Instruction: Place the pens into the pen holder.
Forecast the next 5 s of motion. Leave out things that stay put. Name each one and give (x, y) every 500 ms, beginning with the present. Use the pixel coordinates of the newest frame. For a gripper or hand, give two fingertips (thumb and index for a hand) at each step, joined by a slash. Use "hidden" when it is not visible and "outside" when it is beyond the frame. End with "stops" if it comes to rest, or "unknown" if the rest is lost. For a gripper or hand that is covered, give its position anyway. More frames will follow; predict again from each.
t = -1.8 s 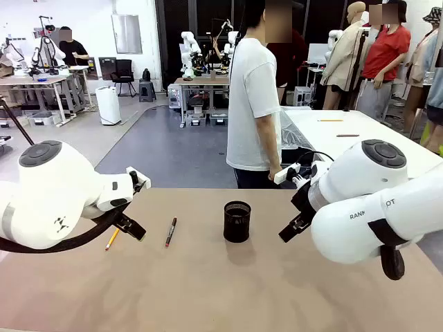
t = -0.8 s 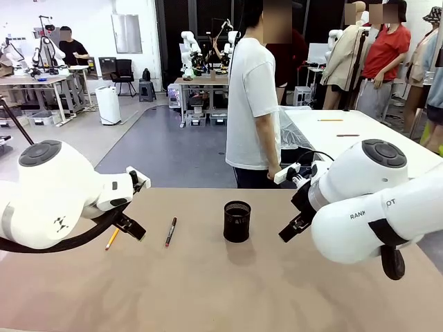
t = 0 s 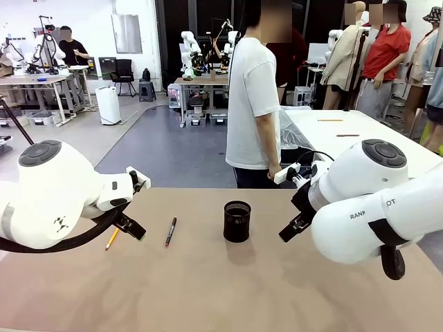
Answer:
robot's left gripper: (141, 238)/(119, 223) (142, 240)/(120, 226) (151, 229)/(132, 219) (133, 192)/(120, 180) (129, 190)/(119, 176) (128, 191)/(118, 176) (129, 188)/(120, 173) (126, 167)/(120, 151) (111, 150)/(106, 135) (105, 148)/(101, 134) (105, 149)/(101, 134)
robot's right gripper: (304, 223)/(282, 239) (299, 224)/(278, 241) (290, 221)/(274, 238) (303, 198)/(294, 211) (307, 191)/(297, 199) (304, 192)/(295, 201) (293, 183)/(286, 194) (296, 149)/(291, 164) (314, 132)/(308, 146) (319, 133)/(314, 146) (320, 132)/(314, 146)

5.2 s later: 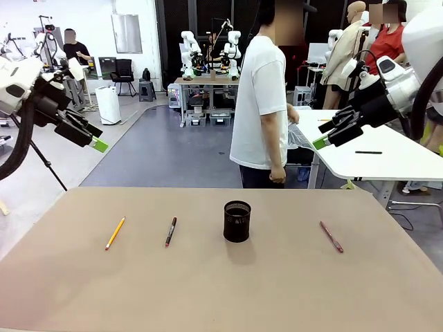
yellow pencil: (330, 120) (330, 120) (330, 120) (318, 116) (310, 123) (316, 125) (315, 130) (311, 136) (313, 135) (305, 123) (305, 122)
hand on the left: (284, 181)/(280, 183) (278, 182)/(274, 184) (278, 180)/(274, 182) (307, 138)/(307, 143) (306, 127)/(305, 131) (311, 129)/(309, 134) (312, 132)/(310, 137) (312, 136)/(311, 140) (316, 135)/(314, 140) (309, 123)/(308, 127) (309, 124)/(309, 129)
hand on the right: (293, 122)/(298, 123) (320, 116)/(325, 117) (320, 120)/(324, 120) (306, 120)/(309, 122) (295, 124)/(298, 127) (302, 125)/(306, 127) (316, 127)/(321, 130) (331, 130)/(337, 133) (334, 129)/(339, 132) (305, 120)/(308, 122) (305, 117)/(309, 118)
robot's left gripper: (105, 149)/(101, 134) (105, 149)/(101, 134) (103, 154)/(96, 140) (84, 185)/(64, 171) (93, 194)/(68, 183) (91, 197)/(66, 186) (108, 208)/(82, 201) (124, 218)/(99, 213) (127, 219)/(102, 214) (127, 221)/(102, 216) (129, 227)/(106, 222)

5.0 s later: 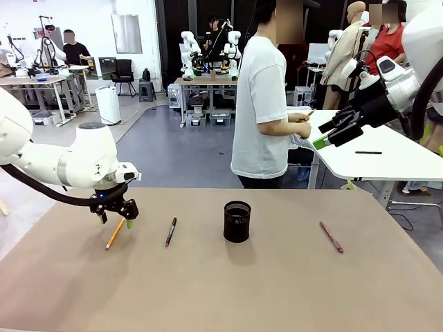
yellow pencil: (115, 233) (115, 233) (114, 233) (112, 234) (120, 232) (129, 206) (145, 182) (150, 175) stops
yellow pencil: (305, 122) hidden hidden (296, 112) (296, 115) (293, 115) (278, 121) (260, 132) (258, 139) (269, 141) (280, 144)
dark red pen: (307, 116) hidden hidden (297, 111) (296, 113) (294, 113) (279, 120) (258, 131) (248, 149) (240, 178) (233, 207)
black marker with red end: (368, 152) (368, 152) (343, 136) (303, 108) (300, 112) (297, 113) (280, 120) (261, 130) (258, 138) (269, 141) (279, 145)
hand on the left: (309, 124)/(309, 129) (363, 151)/(370, 149) (340, 136)/(345, 138) (301, 111)/(302, 115) (300, 113)/(302, 116) (299, 113)/(303, 117) (280, 118)/(283, 122) (256, 128)/(259, 134) (243, 145)/(247, 149) (236, 172)/(240, 173) (228, 199)/(233, 198)
hand on the right: (305, 117)/(309, 118) (295, 119)/(298, 118) outside (293, 111)/(298, 111) (291, 113)/(296, 113) (291, 111)/(296, 113) (278, 119)/(280, 122) (262, 130)/(258, 136) (258, 137)/(254, 143) (269, 140)/(266, 146) (279, 143)/(278, 148)
robot's left gripper: (129, 227)/(106, 222) (130, 230)/(107, 225) (125, 227)/(112, 225) (119, 227)/(117, 227) (127, 226)/(125, 226) (139, 195)/(138, 196) (155, 166)/(154, 167) stops
robot's right gripper: (320, 132)/(314, 146) (320, 132)/(314, 146) (320, 132)/(314, 146) (320, 132)/(314, 146) (320, 132)/(314, 146) (320, 132)/(314, 146) (320, 132)/(314, 146) (320, 132)/(314, 146) (320, 132)/(314, 146) (326, 128)/(322, 142) (355, 121)/(353, 132)

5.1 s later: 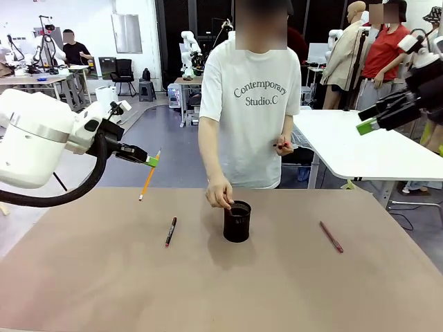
yellow pencil: (150, 175) (150, 175) (150, 175) (150, 175) (150, 175) (150, 175) (150, 175) (150, 175) (150, 175) (154, 172) (164, 141)
yellow pencil: (282, 145) (273, 146) (253, 147) (241, 171) (227, 202) (226, 207) stops
black marker with red end: (281, 145) (272, 147) (258, 148) (271, 152) (283, 154) (271, 154) (254, 157) (247, 175) (234, 198) (233, 215) (233, 215)
hand on the left: (227, 204)/(232, 203) (228, 166)/(236, 165) (249, 145)/(251, 149) (235, 163)/(239, 167) (218, 185)/(223, 189) (223, 172)/(228, 174) (248, 149)/(250, 154) (241, 165)/(245, 170) (227, 188)/(233, 192) (239, 168)/(247, 167) (213, 183)/(209, 187)
hand on the right: (281, 143)/(280, 149) (271, 145)/(269, 151) (258, 146)/(253, 152) (271, 149)/(267, 156) (281, 149)/(280, 157) (271, 149)/(269, 157) (256, 151)/(251, 157) (268, 165)/(267, 171) (284, 185)/(289, 189) stops
robot's left gripper: (156, 164)/(155, 164) (156, 164)/(155, 164) (156, 164)/(155, 164) (156, 164)/(155, 164) (156, 164)/(155, 164) (156, 164)/(155, 164) (156, 164)/(155, 164) (156, 164)/(155, 164) (156, 164)/(155, 164) (161, 160)/(160, 160) (167, 129)/(167, 128)
robot's right gripper: (361, 118)/(359, 130) (374, 115)/(372, 126) (375, 119)/(376, 128) (375, 119)/(376, 128) (375, 119)/(376, 128) (380, 115)/(379, 125) (384, 111)/(380, 121) stops

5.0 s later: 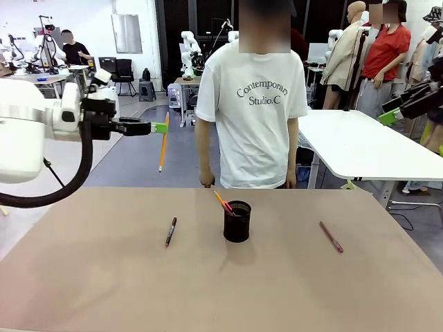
yellow pencil: (164, 141) (165, 141) (165, 140) (198, 155) (226, 166) (236, 167) (235, 169) (240, 180) (244, 192) (246, 217) (246, 217)
robot's left gripper: (167, 129)/(167, 128) (166, 129)/(166, 128) (166, 129)/(166, 128) (200, 145)/(200, 144) (229, 159)/(230, 158) (239, 161)/(239, 159) (238, 163)/(238, 162) (246, 175)/(246, 173) (248, 184)/(248, 182) (247, 189)/(248, 180) (243, 192)/(245, 175)

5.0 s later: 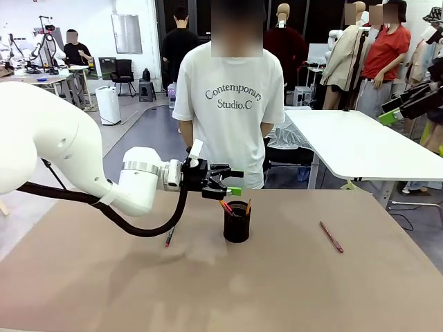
robot's left gripper: (243, 192)/(245, 175) (241, 189)/(244, 171) (241, 191)/(244, 173) (237, 183)/(240, 166) (204, 162)/(209, 146) (161, 157)/(167, 141) (119, 156)/(129, 141) stops

